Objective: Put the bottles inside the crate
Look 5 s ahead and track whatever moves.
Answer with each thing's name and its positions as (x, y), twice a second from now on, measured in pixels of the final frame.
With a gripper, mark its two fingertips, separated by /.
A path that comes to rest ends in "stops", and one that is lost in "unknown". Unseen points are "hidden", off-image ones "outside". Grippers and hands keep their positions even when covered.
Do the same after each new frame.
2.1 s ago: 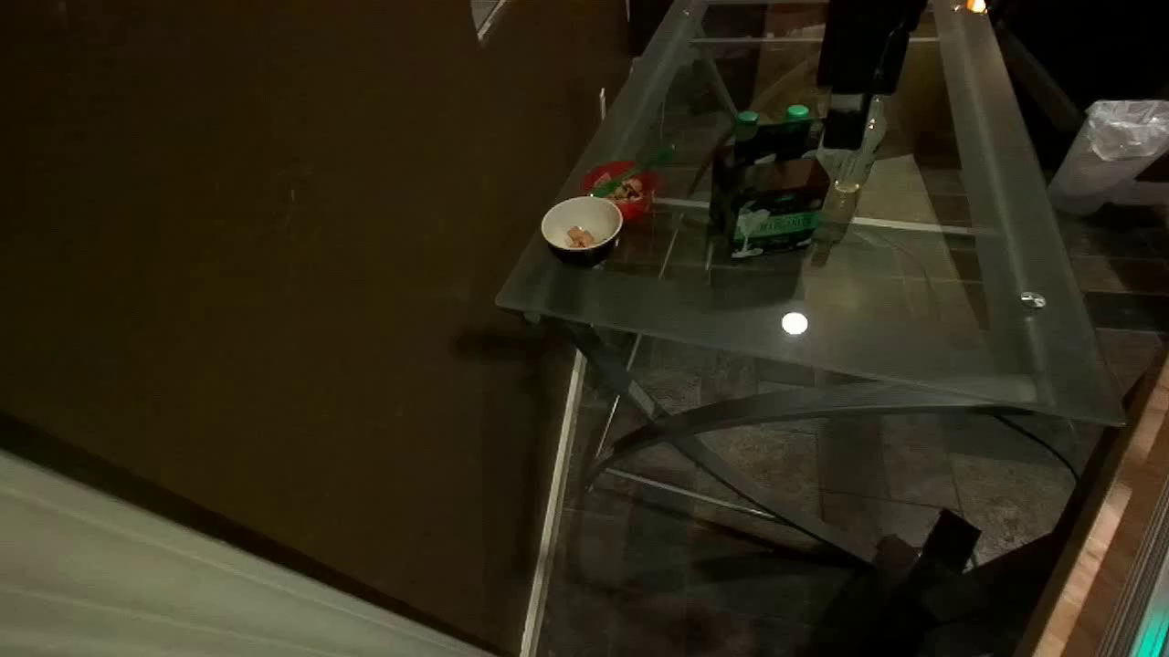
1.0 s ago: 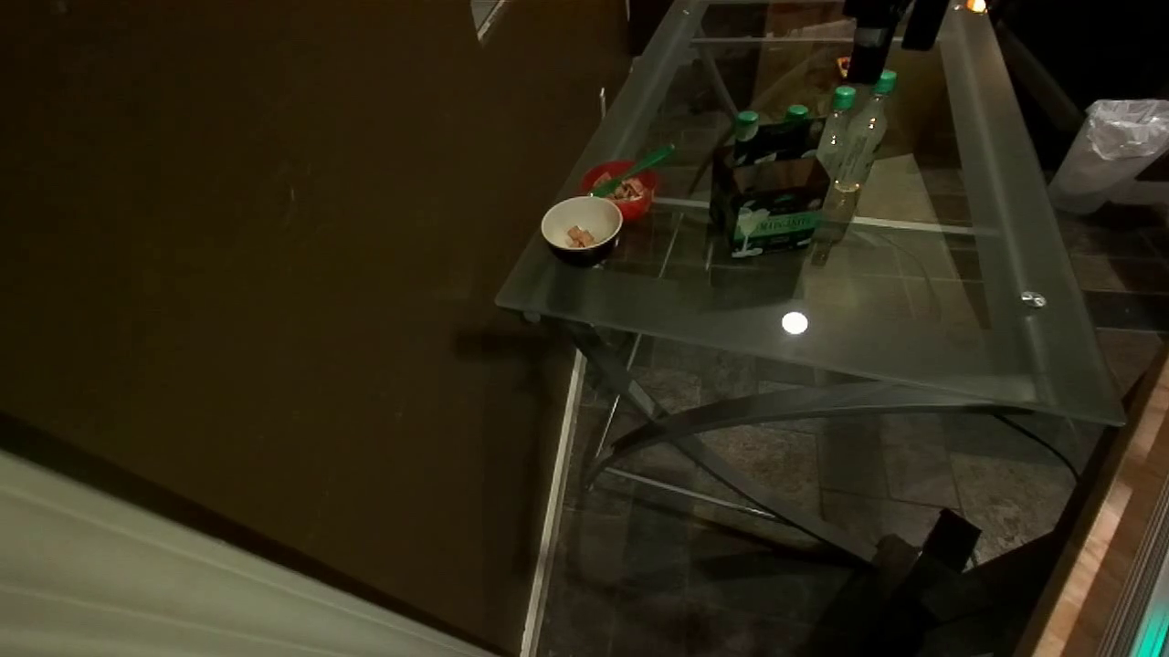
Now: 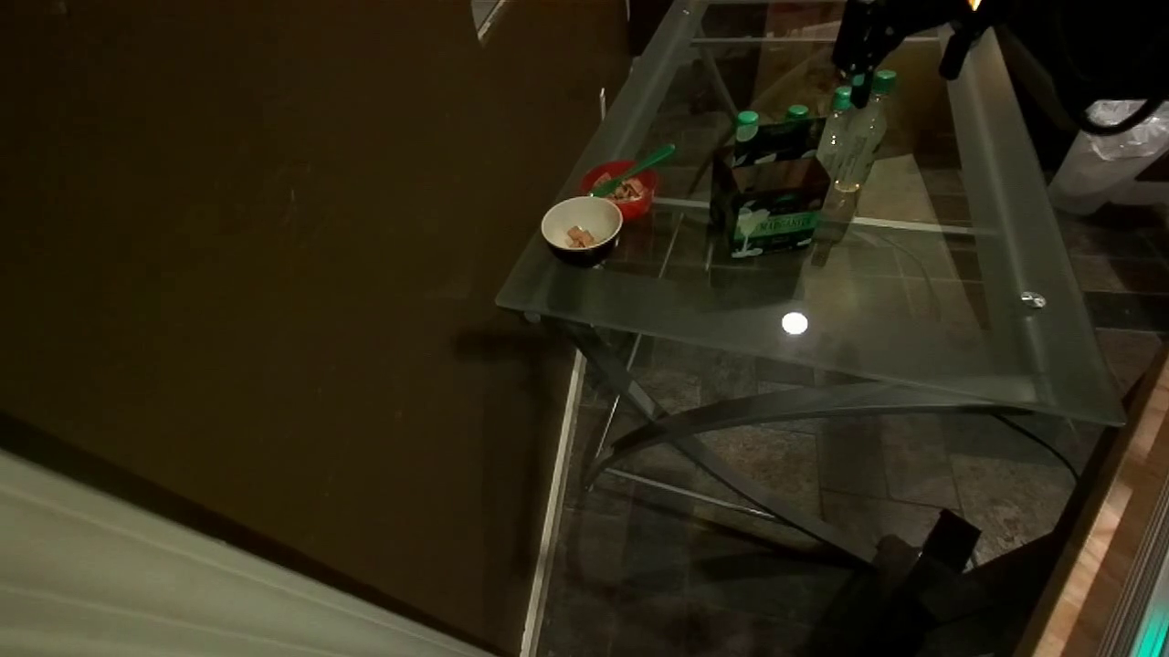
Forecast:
clear bottle with green cap: (829, 144) (829, 144) (829, 144) (829, 144) (829, 144) (833, 143) (837, 143) (856, 132) (851, 112) (847, 92) (825, 95)
gripper: (941, 78)/(860, 103) (935, 72)/(855, 94) (936, 73)/(855, 94) (914, 74)/(837, 88) (884, 87)/(823, 95) (863, 104)/(827, 108) (854, 107)/(832, 110) (888, 81)/(864, 85) (906, 43)/(879, 47) (890, 17)/(862, 21) (865, 16)/(837, 21)

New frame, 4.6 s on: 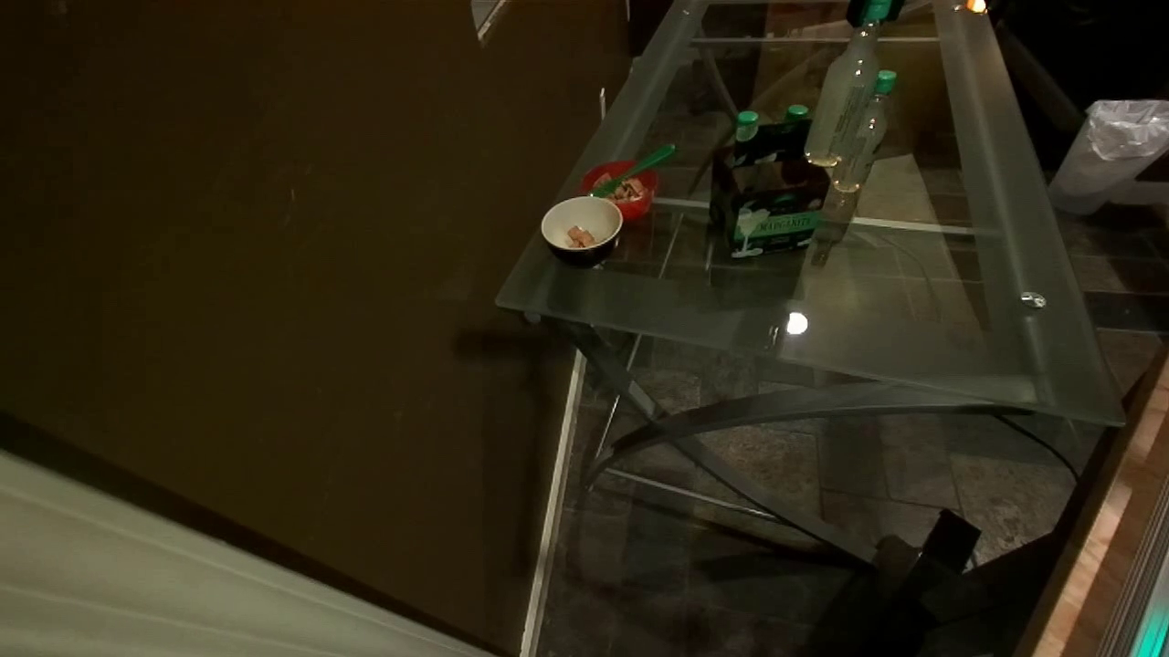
clear bottle with green cap: (846, 88) (820, 97) (793, 106) (772, 117) (767, 139) (763, 170) (762, 190) stops
gripper: (885, 16)/(857, 21) (859, 14)/(831, 19) (827, 27)/(800, 32) (799, 57)/(773, 62) (791, 81)/(766, 85) (783, 121)/(759, 126) (779, 144)/(757, 149) (803, 129)/(757, 139) (885, 64)/(805, 90) (941, 45)/(859, 65) (912, 68)/(860, 75)

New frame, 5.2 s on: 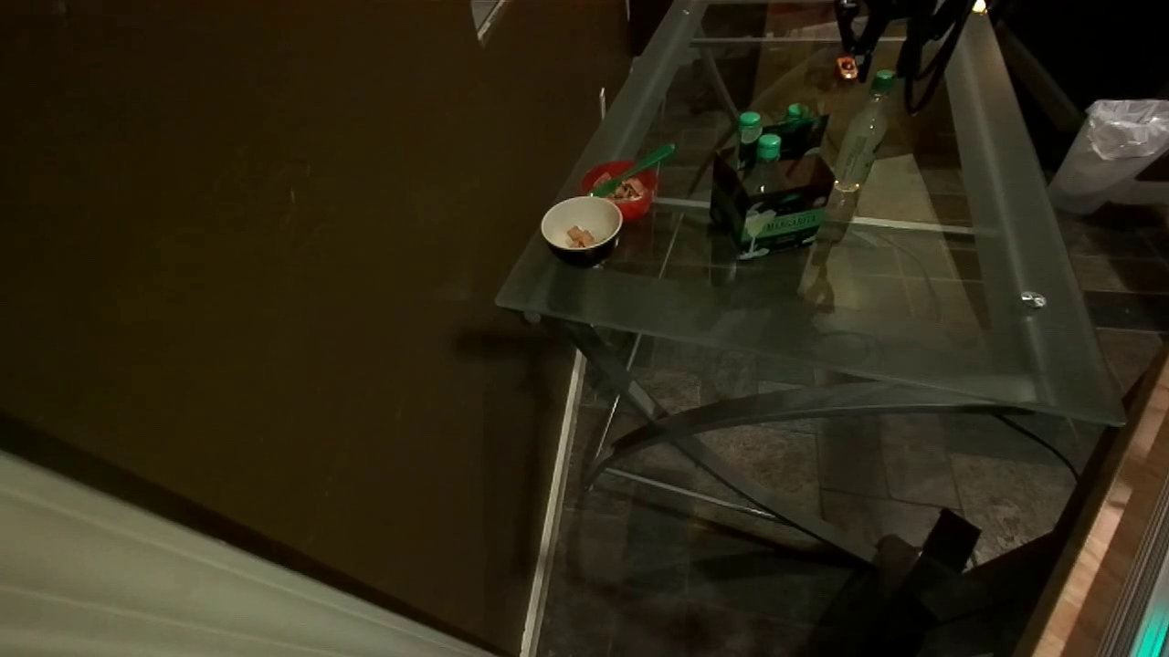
clear bottle with green cap: (864, 135) (862, 133) (865, 133) (866, 133) (862, 130) (864, 118) (871, 101) (872, 89) (847, 99) (823, 110) (815, 141)
gripper: (895, 78)/(860, 82) (894, 76)/(861, 80) (897, 78)/(865, 83) (898, 85)/(867, 89) (889, 85)/(866, 89) (901, 72)/(876, 77) (934, 29)/(905, 35) (914, 6)/(884, 12) (878, 16)/(850, 21) (862, 47)/(835, 52) (848, 84)/(823, 89)

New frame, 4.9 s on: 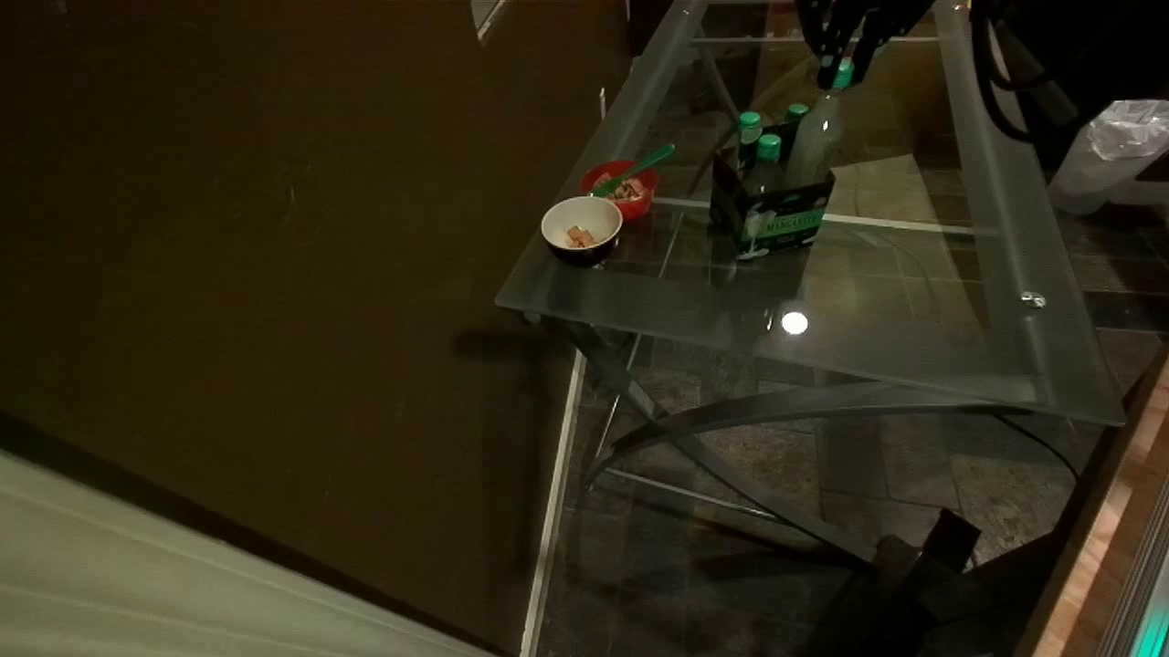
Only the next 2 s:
clear bottle with green cap: (816, 137) (806, 166) (801, 176) stops
gripper: (851, 79)/(826, 85) (833, 118)/(810, 123) (825, 141)/(803, 146) (832, 136)/(798, 144) (881, 60)/(809, 81)

